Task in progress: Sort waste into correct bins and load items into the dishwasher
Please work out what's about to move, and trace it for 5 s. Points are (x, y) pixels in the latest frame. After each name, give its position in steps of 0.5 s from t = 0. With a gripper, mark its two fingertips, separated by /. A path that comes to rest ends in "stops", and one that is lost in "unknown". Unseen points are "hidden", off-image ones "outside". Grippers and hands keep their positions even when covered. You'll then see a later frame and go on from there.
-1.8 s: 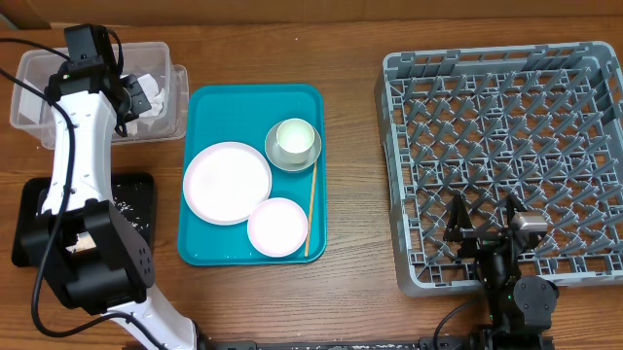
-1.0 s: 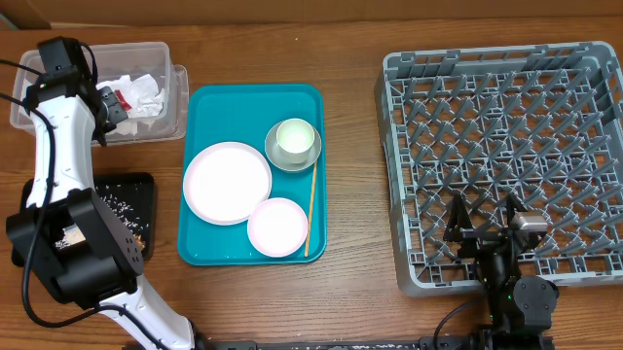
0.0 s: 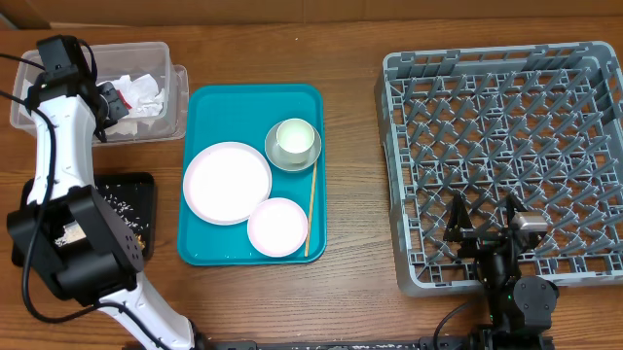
robot's left gripper: (104, 118)/(104, 118) (94, 116)/(94, 116) (87, 110)/(91, 108) (151, 81)/(177, 60) (245, 115)/(282, 107) (149, 143)/(196, 118) (90, 157)/(131, 123) stops
robot's right gripper: (458, 195)/(507, 196) (457, 195)/(507, 196) (457, 195)/(507, 196) (458, 195)/(507, 196) (457, 195)/(507, 196) (457, 195)/(507, 196) (458, 195)/(508, 196) (423, 229)/(440, 200) (452, 241)/(454, 203) (416, 166)/(444, 157) (273, 201)/(324, 189)

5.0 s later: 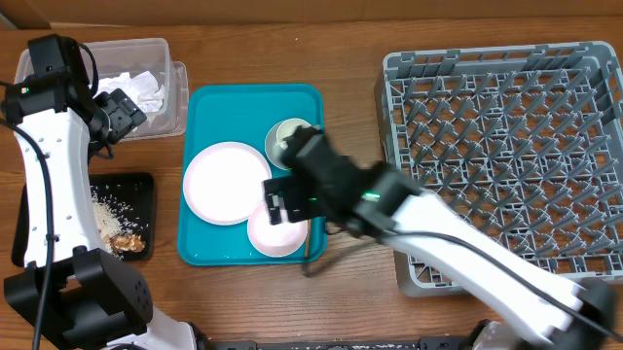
small pink bowl: (277, 227) (277, 227) (277, 227) (281, 226) (285, 225) (339, 182) (467, 77) (466, 86) (460, 96) (469, 104) (480, 132)
robot's right gripper: (273, 201)/(324, 189) (236, 220)/(283, 207) (241, 250)/(276, 232) (253, 243)/(273, 233) (260, 238)/(266, 235) (267, 214)/(267, 214) (455, 82)/(455, 82) (465, 65)/(465, 65) (467, 82)/(467, 82) (478, 87)/(478, 88) (534, 106)/(536, 113)

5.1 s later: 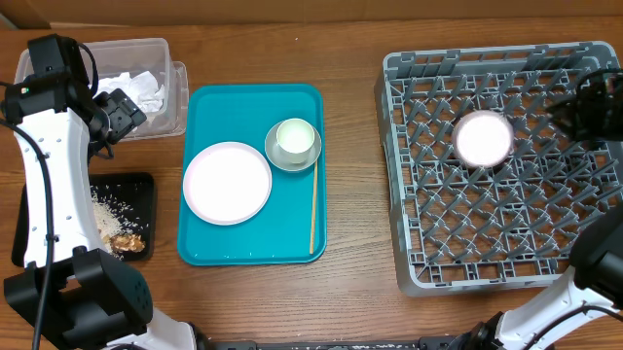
robot's right gripper: (548, 111)/(551, 118) (505, 116)/(507, 117) (487, 140)/(488, 140) (495, 127)/(495, 127) (508, 99)/(512, 101) (488, 123)/(488, 123) (482, 124)/(482, 124) (449, 101)/(449, 101) (281, 128)/(308, 121) (276, 151)/(299, 141) (288, 147)/(291, 146)

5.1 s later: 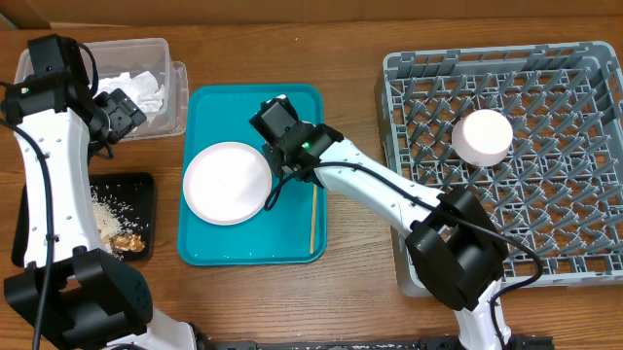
white cup: hidden hidden (517, 119) (498, 142) (479, 165) (468, 179) (469, 180) (471, 182) (480, 186) (482, 193) (482, 193)
robot's right gripper: (291, 148)/(291, 148) (330, 97)/(331, 97) (528, 105)/(529, 106) (499, 141)/(499, 142) (487, 161)/(487, 161) (483, 171)/(483, 171) (479, 173)/(479, 173) (492, 175)/(491, 176) (508, 181)/(509, 183) (534, 184)/(535, 187) (467, 174)/(467, 174)

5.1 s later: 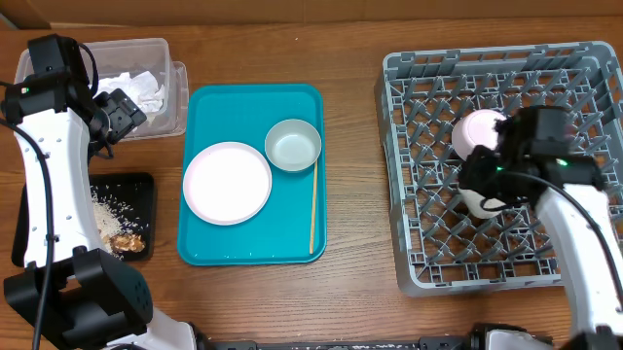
robot's right gripper: (463, 178)/(463, 178) (484, 182)/(484, 182) (497, 183)/(497, 183) (480, 179)/(480, 179) (492, 183)/(492, 183) (478, 178)/(478, 178) (489, 186)/(489, 186) (512, 191)/(512, 191) (486, 175)/(486, 176) (476, 179)/(476, 179) (488, 186)/(488, 187)

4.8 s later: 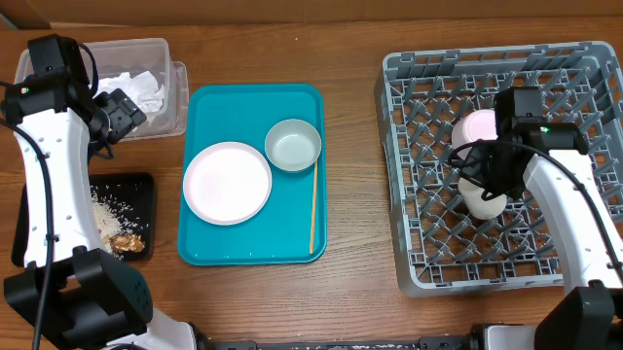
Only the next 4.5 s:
robot's right gripper: (481, 182)/(481, 182) (504, 189)/(504, 189) (509, 191)/(509, 191) (497, 185)/(497, 185) (499, 192)/(499, 193) (513, 206)/(513, 206) (416, 127)/(440, 137) (288, 186)/(318, 185) (300, 205)/(323, 204) (304, 208)/(321, 206)

